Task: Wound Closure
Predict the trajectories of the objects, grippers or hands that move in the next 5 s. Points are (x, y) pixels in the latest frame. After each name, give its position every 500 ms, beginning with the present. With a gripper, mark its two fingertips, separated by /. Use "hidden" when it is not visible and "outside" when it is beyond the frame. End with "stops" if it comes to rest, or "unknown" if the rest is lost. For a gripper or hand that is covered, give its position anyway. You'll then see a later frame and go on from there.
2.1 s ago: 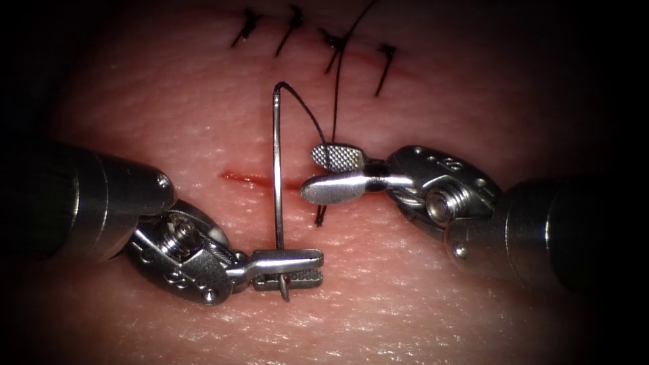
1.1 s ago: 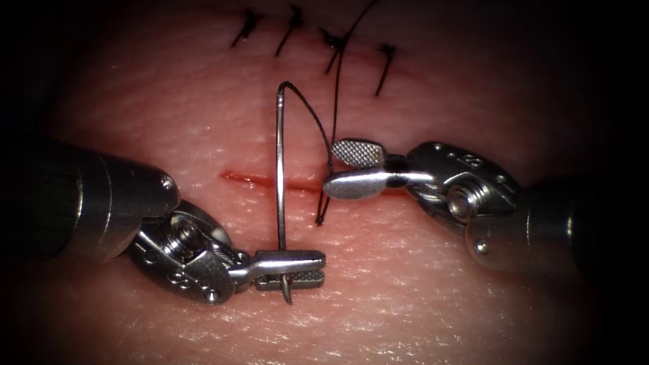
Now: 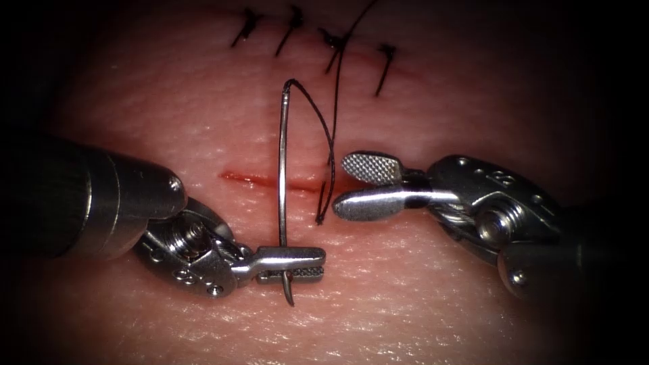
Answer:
curved suture needle: (283, 193) (293, 204) (302, 214) (307, 218) (308, 220) (306, 222) (314, 218) (336, 215) (348, 200) (363, 213) (372, 213)
black suture thread: (330, 130) (333, 129) (336, 129) (337, 127) (338, 126) (337, 127) (337, 125) (345, 122) (350, 110) stops
left gripper: (324, 255)/(323, 272) (331, 266)/(329, 282) (338, 276)/(335, 291) (344, 281)/(341, 297) (346, 284)/(342, 299) (344, 286)/(340, 300) (337, 263)/(338, 294) (310, 216)/(322, 303) (306, 206)/(319, 298) (308, 189)/(323, 297) (315, 198)/(327, 278)
right gripper: (334, 206)/(342, 162) (318, 201)/(328, 158) (304, 196)/(315, 153) (290, 188)/(301, 150) (275, 188)/(286, 156) (272, 188)/(276, 170) (282, 181)/(283, 167) (307, 171)/(310, 158) (324, 150)/(327, 135) (339, 156)/(341, 139) (350, 152)/(353, 134)

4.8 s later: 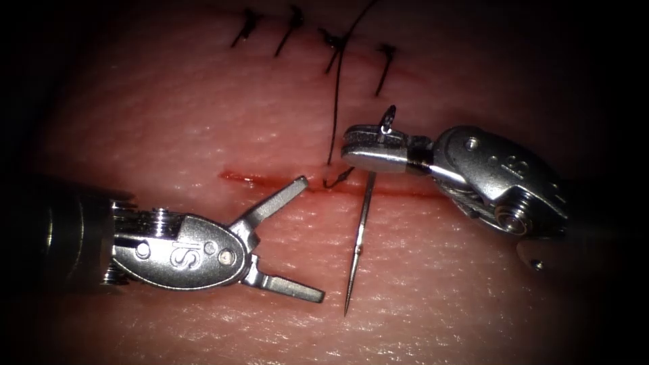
curved suture needle: (365, 213) (382, 214) (382, 215) (380, 215) (377, 216) (374, 209) (371, 199) (368, 188) (361, 171) (348, 159) (337, 168)
left gripper: (305, 181)/(323, 297) (331, 222)/(332, 249) (325, 198)/(328, 214) (319, 188)/(321, 199) (312, 188)/(313, 197) (306, 189)/(306, 201) (302, 190)/(300, 207) (297, 192)/(294, 213) (295, 191)/(292, 215) stops
right gripper: (342, 153)/(345, 136) (362, 150)/(365, 131) (362, 150)/(366, 131) (361, 150)/(365, 131) (359, 150)/(364, 131) (356, 144)/(361, 124) (353, 134)/(359, 113) (350, 125)/(356, 103) (344, 110)/(350, 87) (331, 103)/(337, 81) (318, 121)/(324, 100)

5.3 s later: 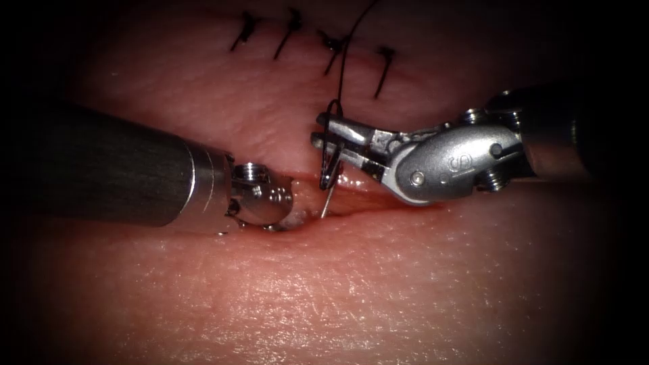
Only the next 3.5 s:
curved suture needle: (332, 180) (331, 178) (332, 180) (335, 175) (339, 161) (341, 156) (338, 159) (336, 159)
black suture thread: (336, 115) (337, 111) (340, 106) (341, 106) (343, 103) (344, 101) stops
left gripper: (294, 185)/(290, 219) (294, 172)/(279, 227) (305, 177)/(291, 227) (308, 201)/(307, 230) (309, 227)/(311, 244) (299, 269)/(301, 280) (294, 283)/(295, 294) (293, 286)/(294, 296)
right gripper: (311, 139)/(317, 118) (310, 145)/(317, 124) (314, 148)/(321, 127) (317, 144)/(324, 123) (320, 135)/(327, 115) (324, 124)/(331, 104) (320, 126)/(326, 106) (317, 122)/(323, 103)

